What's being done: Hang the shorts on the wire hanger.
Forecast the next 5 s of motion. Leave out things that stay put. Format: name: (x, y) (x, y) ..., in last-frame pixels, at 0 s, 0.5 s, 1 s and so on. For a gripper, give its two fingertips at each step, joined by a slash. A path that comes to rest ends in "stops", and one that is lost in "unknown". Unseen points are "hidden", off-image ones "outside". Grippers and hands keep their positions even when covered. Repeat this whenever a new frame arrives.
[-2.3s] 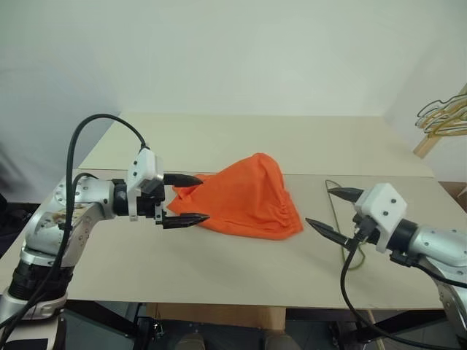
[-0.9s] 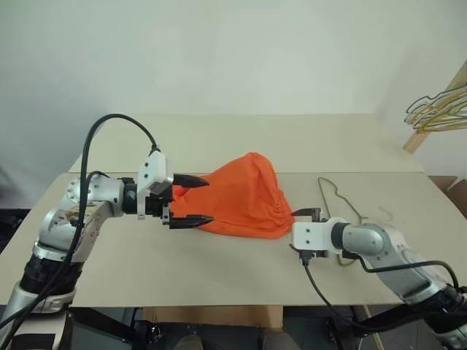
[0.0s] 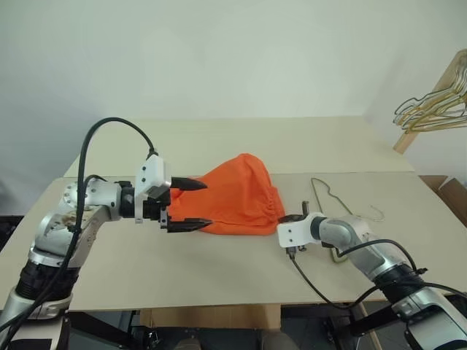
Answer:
orange shorts: (229, 199) (230, 200) (233, 203) (235, 205) (233, 211) (229, 208) (230, 158) (227, 174) (224, 191) (218, 217) (221, 230)
green wire hanger: (339, 217) (339, 217) (339, 217) (339, 217) (339, 217) (339, 217) (337, 217) (329, 214) (321, 210) (327, 214) (331, 216)
left gripper: (208, 187)/(213, 222) (203, 190)/(208, 224) (192, 203)/(193, 235) (184, 214)/(184, 234) (172, 225)/(172, 229) (166, 200)/(166, 203) (184, 110)/(184, 113) (172, 166)/(172, 170) (160, 222)/(161, 226) (161, 278)/(165, 288) (169, 249)/(169, 270)
right gripper: (278, 219)/(279, 231) (280, 222)/(281, 226) (287, 226)/(288, 229) (292, 227)/(292, 231) (294, 239)/(293, 243) (293, 214)/(292, 218) (298, 113)/(298, 116) (294, 155)/(294, 159) (290, 198)/(290, 202) (293, 233)/(294, 238) (323, 235)/(320, 250)

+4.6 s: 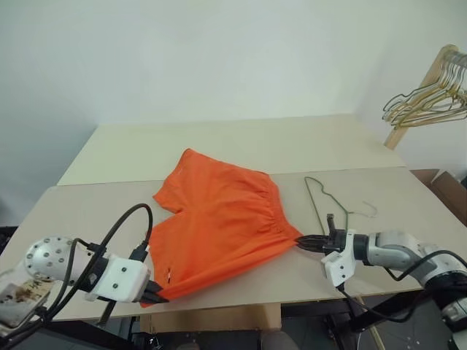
orange shorts: (217, 224) (222, 231) (223, 233) (223, 233) (223, 233) (217, 234) (207, 238) (205, 238) (205, 238) (205, 238) (209, 237)
green wire hanger: (331, 215) (331, 216) (332, 216) (331, 215) (350, 166) (295, 167) (275, 177) (268, 177) (268, 175) (264, 173) (262, 179)
left gripper: (163, 289)/(169, 301) (171, 238)/(169, 262) (212, 180)/(216, 204) (235, 177)/(240, 200) (238, 167)/(243, 190) (228, 129)/(236, 149) (236, 169)/(238, 191) (231, 191)/(231, 216) (227, 199)/(228, 207) (222, 195)/(221, 199) (219, 197)/(218, 202)
right gripper: (295, 239)/(296, 244) (329, 234)/(326, 251) (344, 226)/(339, 237) (344, 236)/(341, 240) (352, 208)/(350, 211) (339, 175)/(339, 179) (317, 177)/(317, 180) (311, 174)/(311, 177) (311, 173)/(311, 176) (307, 175)/(307, 196) (307, 179)/(302, 206)

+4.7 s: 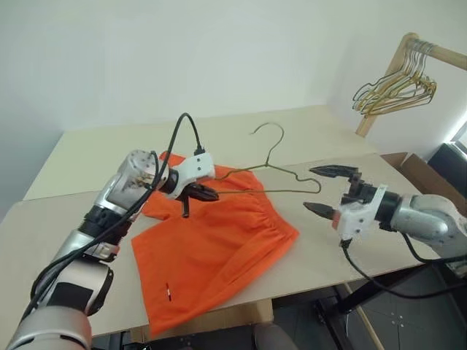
orange shorts: (205, 238) (212, 236) (218, 234) (224, 232) (228, 231) (228, 232) (224, 234) (215, 235) (210, 235) stops
green wire hanger: (263, 175) (261, 182) (259, 190) (270, 199) (332, 211) (352, 224) (349, 236) (340, 234) (321, 228) (304, 225) (289, 223)
left gripper: (219, 195)/(218, 199) (219, 198)/(217, 204) (218, 200)/(216, 209) (218, 184)/(216, 207) (214, 161)/(216, 196) (216, 170)/(217, 205) (215, 180)/(214, 215) stops
right gripper: (309, 169)/(303, 203) (306, 186)/(302, 209) (303, 203)/(301, 214) (309, 230)/(308, 233) (345, 260)/(344, 263) (361, 280)/(361, 283) (370, 297)/(369, 300) (361, 292)/(361, 294) (337, 281)/(337, 284) (317, 275)/(317, 278) (302, 270)/(302, 273)

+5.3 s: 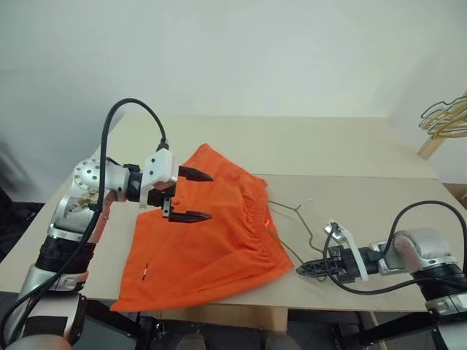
orange shorts: (204, 233) (198, 236) (200, 231) (200, 228) (199, 225) (192, 230) (187, 237) stops
green wire hanger: (282, 222) (283, 229) (279, 216) (271, 204) (267, 184) (257, 180) (249, 184) (245, 187) (245, 184) (253, 165) (257, 158)
left gripper: (215, 180)/(212, 217) (215, 180)/(214, 217) (212, 182)/(212, 219) (213, 179)/(212, 217) (213, 148)/(215, 187) (219, 145)/(213, 180) (215, 166)/(207, 192) (208, 189)/(206, 193) (209, 188)/(207, 191) (215, 180)/(214, 183) (218, 177)/(217, 180)
right gripper: (296, 269)/(296, 272) (304, 279)/(304, 281) (290, 257)/(290, 260) (279, 243)/(279, 246) (282, 228)/(282, 231) (286, 223)/(285, 226) (285, 223)/(285, 225) (286, 219)/(286, 224) (302, 208)/(295, 222) (343, 194)/(323, 214) (277, 233)/(260, 244)

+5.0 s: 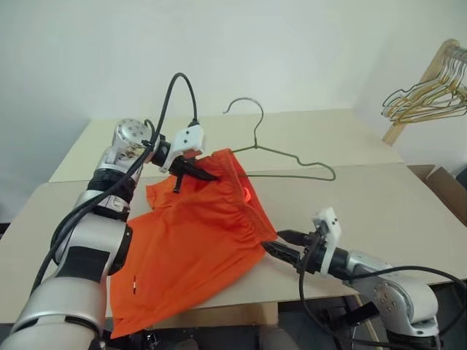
orange shorts: (188, 238) (186, 236) (187, 236) (196, 232) (213, 237) (229, 244) (235, 247) (237, 248) (233, 250) (234, 250) (238, 250)
green wire hanger: (257, 158) (254, 153) (255, 152) (253, 153) (248, 167) (245, 183) (241, 193) (242, 198) (239, 208) (241, 208) (245, 203)
left gripper: (218, 177)/(217, 180) (215, 174)/(214, 176) (216, 173)/(215, 176) (215, 173)/(214, 176) (209, 177)/(208, 180) (204, 187)/(203, 190) (201, 198)/(200, 201) (199, 201)/(197, 204) (197, 205)/(196, 208) (201, 204)/(199, 207) (205, 201)/(204, 204)
right gripper: (277, 233)/(260, 244) (285, 240)/(269, 244) (255, 240)/(244, 244) (262, 229)/(258, 233) (284, 223)/(283, 226) (302, 218)/(301, 221) (305, 219)/(304, 222) (309, 219)/(308, 222) (310, 208)/(305, 218) (293, 196)/(282, 216) (257, 186)/(247, 209)

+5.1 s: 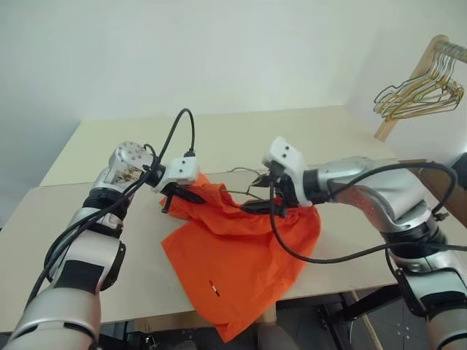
orange shorts: (239, 250) (239, 248) (241, 248) (244, 246) (247, 244) (245, 245) (244, 245) (245, 245) (250, 243) (255, 238) (258, 233)
green wire hanger: (246, 202) (248, 195) (252, 194) (255, 192) (260, 189) (261, 193) (261, 197) (261, 197) (262, 188) (263, 179) (266, 172)
left gripper: (206, 201)/(204, 203) (206, 200)/(204, 203) (203, 180)/(199, 204) (191, 185)/(186, 208) (189, 194)/(188, 197) (177, 189)/(176, 193) (169, 185)/(168, 191) (177, 179)/(175, 200) (208, 173)/(200, 203) (223, 175)/(217, 200) (222, 182)/(220, 186)
right gripper: (250, 184)/(240, 208) (241, 190)/(239, 192) (244, 190)/(243, 193) (247, 189)/(246, 192) (251, 187)/(250, 190) (254, 191)/(253, 194) (257, 193)/(256, 196) (257, 193)/(256, 196) (255, 184)/(254, 187) (257, 176)/(256, 179) (258, 168)/(257, 171)

